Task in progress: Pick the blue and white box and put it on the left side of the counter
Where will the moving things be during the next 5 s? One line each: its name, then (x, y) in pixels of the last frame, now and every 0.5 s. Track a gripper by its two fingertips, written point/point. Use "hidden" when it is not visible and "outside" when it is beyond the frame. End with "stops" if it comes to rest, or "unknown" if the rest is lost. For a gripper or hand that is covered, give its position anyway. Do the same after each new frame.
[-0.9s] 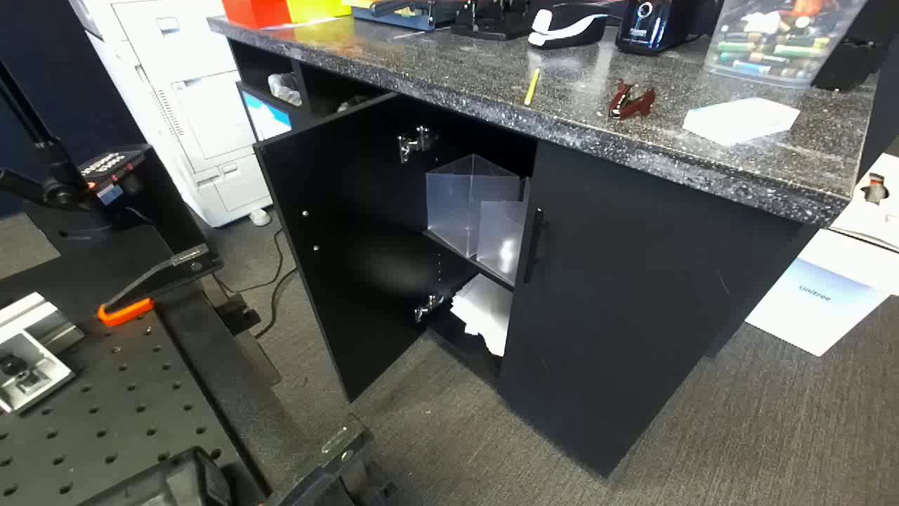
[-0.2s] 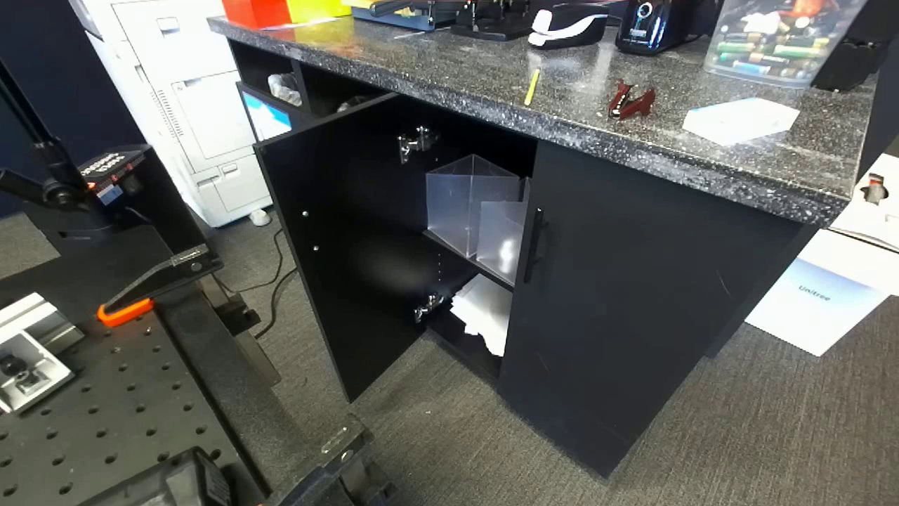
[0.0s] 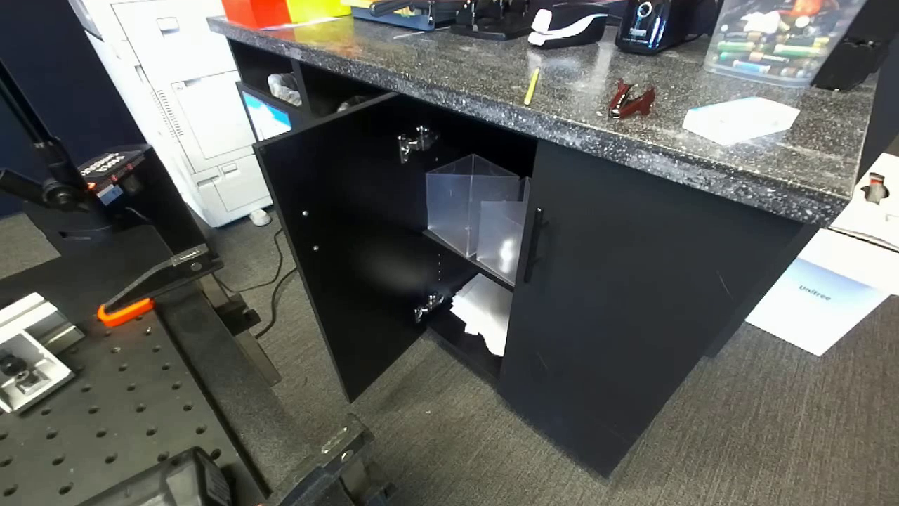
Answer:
blue and white box: (740, 119) (740, 119) (740, 119) (740, 119) (740, 119) (740, 119) (740, 119) (740, 119) (737, 116) (717, 102) (603, 68)
gripper: outside outside outside (844, 27)/(700, 22) (885, 77)/(756, 52) (856, 84)/(750, 54) (776, 114)/(702, 79) (752, 143)/(686, 107) (736, 143)/(694, 119) (716, 121)/(677, 101) (599, 34)/(565, 23)

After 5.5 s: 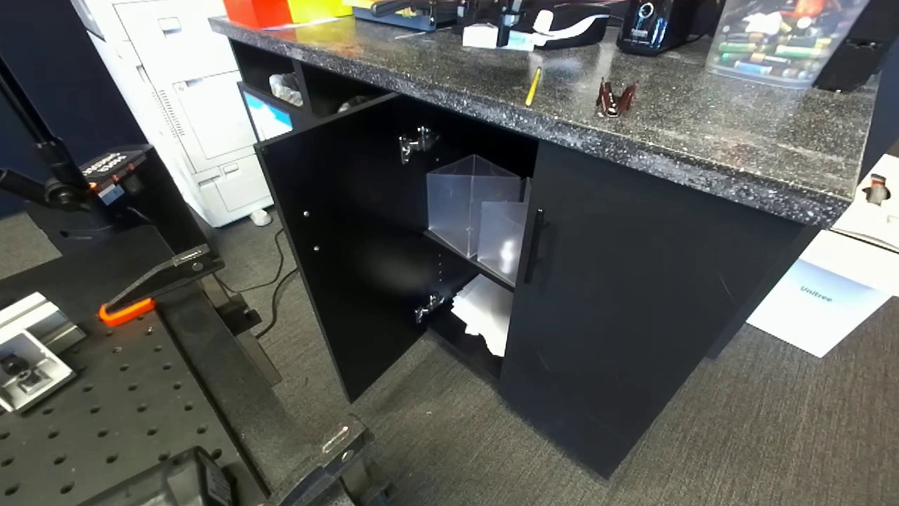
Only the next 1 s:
blue and white box: (497, 37) (478, 68) (483, 73)
gripper: (500, 46)/(470, 39) (482, 79)/(452, 75) (481, 86)/(433, 75)

